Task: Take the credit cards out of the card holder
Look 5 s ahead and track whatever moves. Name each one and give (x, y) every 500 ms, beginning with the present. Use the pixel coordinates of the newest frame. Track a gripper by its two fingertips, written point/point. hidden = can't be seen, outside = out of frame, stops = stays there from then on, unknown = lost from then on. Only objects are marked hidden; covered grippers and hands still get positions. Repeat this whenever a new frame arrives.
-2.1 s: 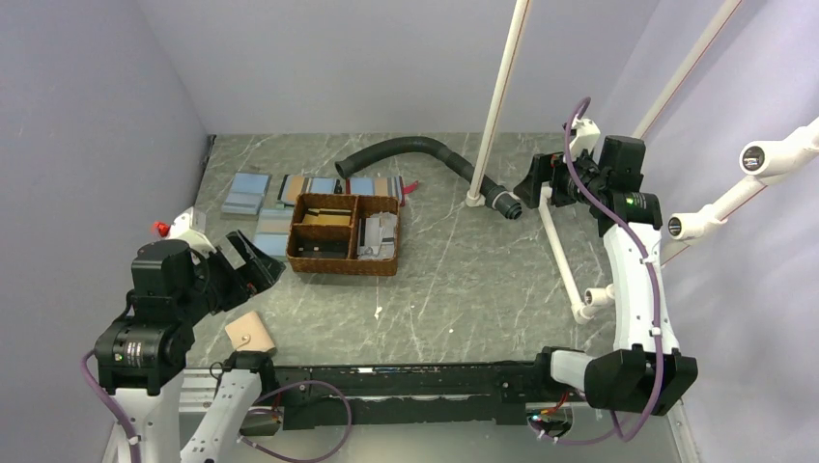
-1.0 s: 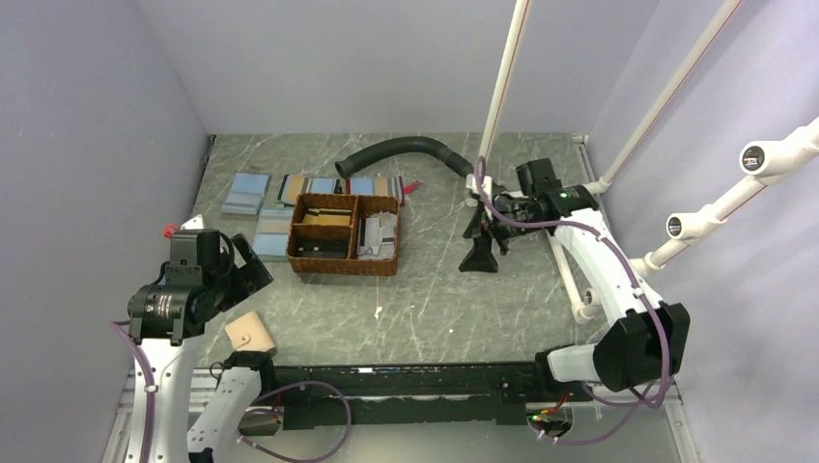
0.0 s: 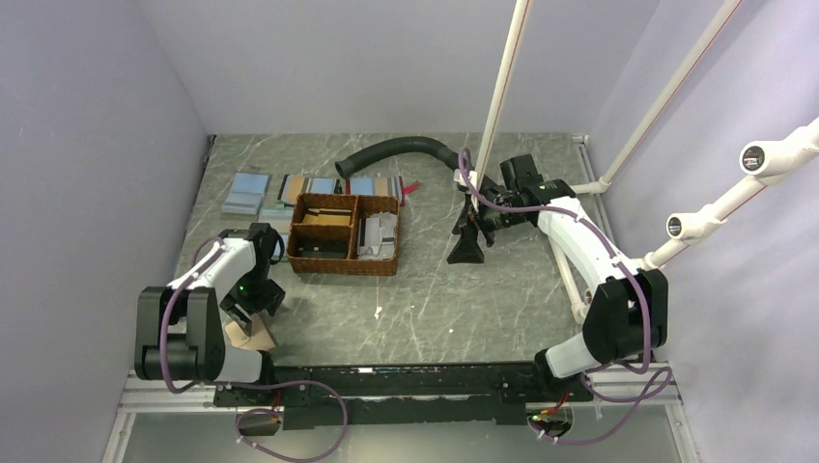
tan card holder: (251, 335) (250, 334) (308, 309) (375, 298) (386, 296) (386, 295) (387, 294) (393, 294) (397, 296) (401, 294) (403, 289)
left gripper: (247, 331)/(274, 315) (250, 331)/(255, 327) (303, 301)/(309, 299) (373, 290)/(380, 288) (361, 295)/(395, 288) (377, 304)/(376, 277) (384, 306)/(377, 282) (387, 305)/(383, 294) (392, 306)/(388, 300) (397, 304)/(393, 299) (400, 300)/(396, 295)
right gripper: (453, 233)/(448, 262) (456, 234)/(449, 263) (459, 240)/(454, 269) (462, 252)/(458, 283) (453, 266)/(449, 289) (429, 273)/(423, 286) (418, 276)/(414, 287) (415, 277)/(411, 289) (413, 277)/(411, 289) (406, 279)/(418, 287) (405, 273)/(417, 283)

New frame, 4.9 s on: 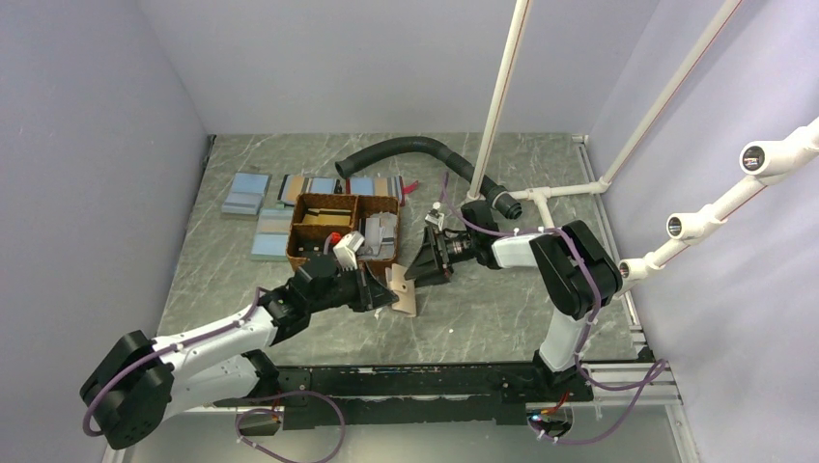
tan card holder: (402, 290) (407, 285) (408, 283) (414, 286) (421, 292) (421, 292) (421, 291) (418, 292) (404, 300) (390, 309) (373, 320)
left gripper: (399, 301)/(395, 295) (403, 298)/(399, 293) (395, 293)/(391, 283) (400, 284)/(400, 272) (413, 282)/(418, 273) (417, 288)/(423, 281) (413, 289)/(420, 284) (411, 290)/(417, 285) (402, 297)/(407, 292) (393, 303)/(396, 298) (372, 313)/(375, 308)
right gripper: (404, 275)/(416, 285) (406, 264)/(420, 273) (407, 263)/(415, 268) (413, 265)/(417, 269) (418, 269)/(421, 272) (418, 269)/(421, 272) (418, 269)/(421, 272) (419, 269)/(422, 274) (420, 273)/(420, 281) (422, 276)/(418, 289) (425, 278)/(420, 294)

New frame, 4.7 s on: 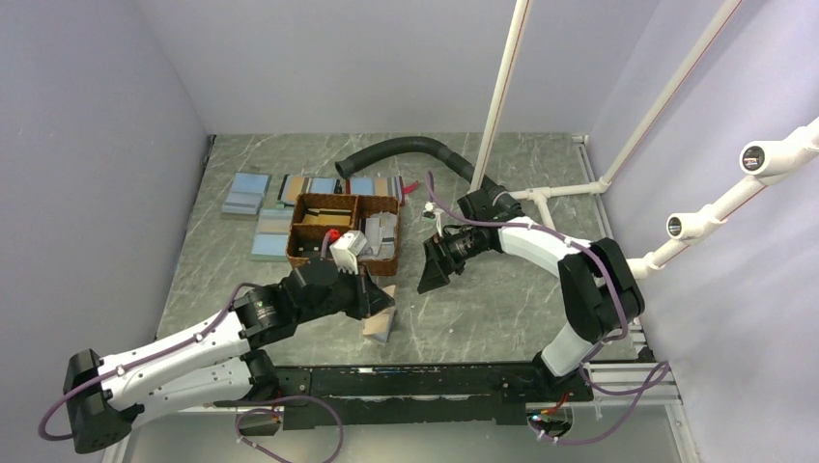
tan card holder: (380, 316) (366, 323) (353, 330) (349, 333) (349, 333) (349, 333) (351, 332) (353, 331) (359, 327) (370, 318) (367, 318)
left gripper: (392, 304)/(394, 301) (355, 322)/(357, 315) (318, 339)/(319, 329) (308, 332)/(327, 310) (326, 323)/(361, 305) (334, 329)/(373, 315) (338, 337)/(366, 326) (347, 336)/(360, 328) (357, 331)/(360, 326) (367, 320)/(370, 315) (353, 313)/(362, 306)
right gripper: (424, 278)/(418, 293) (426, 279)/(421, 296) (428, 281)/(423, 298) (428, 283)/(423, 301) (427, 284)/(423, 301) (426, 285)/(422, 303) (423, 289)/(418, 307) (417, 297)/(413, 314) (409, 299)/(406, 315) (400, 293)/(397, 306) (394, 296)/(393, 306)

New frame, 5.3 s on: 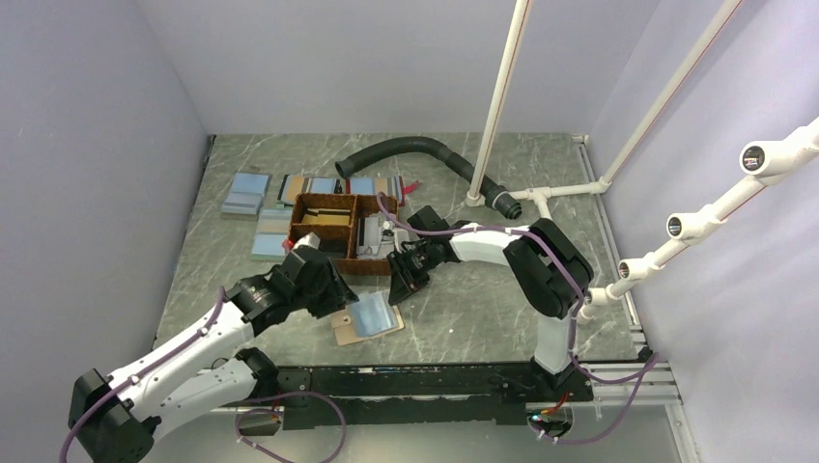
left gripper: (343, 308)/(357, 299) (372, 298)/(385, 293) (365, 318)/(376, 310) (354, 324)/(366, 318) (344, 330)/(355, 324) (341, 333)/(352, 327) (343, 333)/(355, 327) (346, 333)/(357, 326) (349, 333)/(360, 325) stops
right gripper: (390, 298)/(390, 306) (393, 289)/(395, 296) (403, 285)/(405, 290) (403, 285)/(406, 290) (403, 285)/(406, 290) (401, 287)/(404, 292) (398, 291)/(401, 296) (395, 295)/(398, 300) (392, 298)/(395, 303) (389, 302)/(391, 307) (386, 306)/(388, 311)

